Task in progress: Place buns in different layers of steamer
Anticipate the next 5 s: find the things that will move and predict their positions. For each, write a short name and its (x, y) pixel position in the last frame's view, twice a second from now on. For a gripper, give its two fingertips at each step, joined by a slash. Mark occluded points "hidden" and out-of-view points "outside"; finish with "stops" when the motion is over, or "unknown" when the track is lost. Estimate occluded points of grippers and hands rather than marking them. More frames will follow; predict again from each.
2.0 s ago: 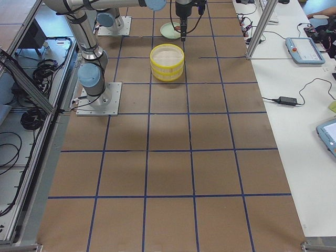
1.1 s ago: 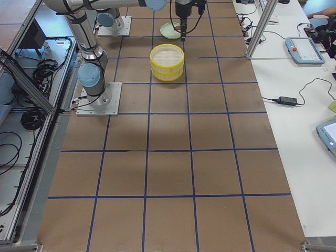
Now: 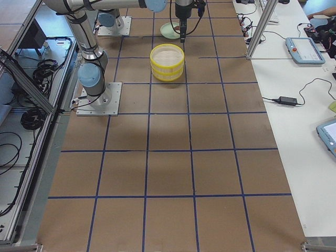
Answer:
yellow-rimmed steamer layer: (167, 59) (167, 59) (167, 59) (167, 59) (167, 59) (167, 59) (169, 60) (173, 63) (177, 66) (178, 72) (179, 79)
robot's left gripper: (176, 8)/(177, 14) (175, 22)/(176, 29) (175, 29)/(176, 35) (177, 29)/(178, 35) (176, 32)/(177, 36) (177, 32)/(177, 33) (178, 25)/(178, 26) (177, 23)/(177, 23) (179, 21)/(179, 21) (179, 26)/(179, 26) (178, 36)/(179, 37)
robot's right gripper: (183, 31)/(183, 42) (179, 34)/(178, 44) (176, 43)/(175, 53) (174, 57)/(175, 67) (172, 62)/(172, 71) (170, 65)/(171, 72) (170, 69)/(170, 70) (171, 68)/(171, 69) (176, 72)/(176, 73) (179, 88)/(179, 89) (179, 91)/(178, 92)

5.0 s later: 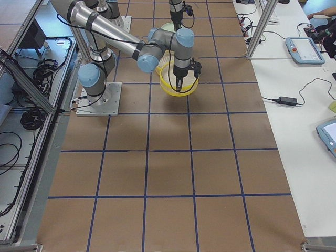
yellow-rimmed steamer layer: (179, 79) (178, 78) (178, 78) (178, 78) (176, 70) (174, 61) (172, 54) (172, 55) stops
robot's left gripper: (178, 37)/(179, 37) (177, 50)/(177, 50) (175, 51)/(177, 54) (184, 34)/(184, 42) (186, 16)/(185, 23) (180, 19)/(179, 25) (181, 24)/(180, 30) (180, 26)/(180, 31) (179, 28)/(179, 29) (180, 25)/(180, 26) (179, 19)/(180, 19)
robot's right gripper: (178, 91)/(178, 92) (178, 90)/(178, 92) (178, 90)/(178, 91) (178, 90)/(178, 91) (179, 84)/(179, 85) (179, 65)/(179, 66) (174, 63)/(174, 64) (173, 65)/(173, 66) stops

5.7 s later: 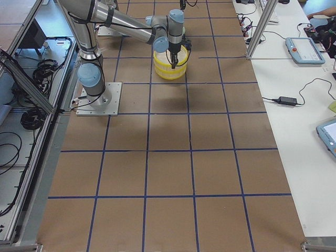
brown bun: hidden hidden hidden hidden hidden (176, 44) (173, 51) (171, 56) stops
robot's left gripper: (181, 14)/(181, 14) (182, 15)/(182, 15) (181, 19)/(181, 19) (182, 23)/(182, 23) (181, 30)/(181, 30) (178, 42)/(178, 43) (172, 49)/(173, 50) (181, 33)/(181, 40) (184, 1)/(184, 8) outside outside
robot's right gripper: (173, 68)/(173, 69) (173, 68)/(173, 69) (176, 55)/(178, 62) (177, 35)/(178, 44) (179, 32)/(180, 43) stops

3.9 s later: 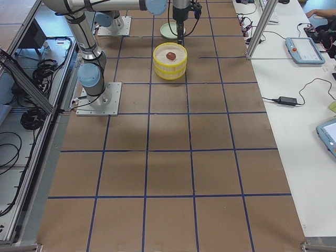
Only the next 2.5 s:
robot's left gripper: (185, 8)/(184, 15) outside outside outside outside outside

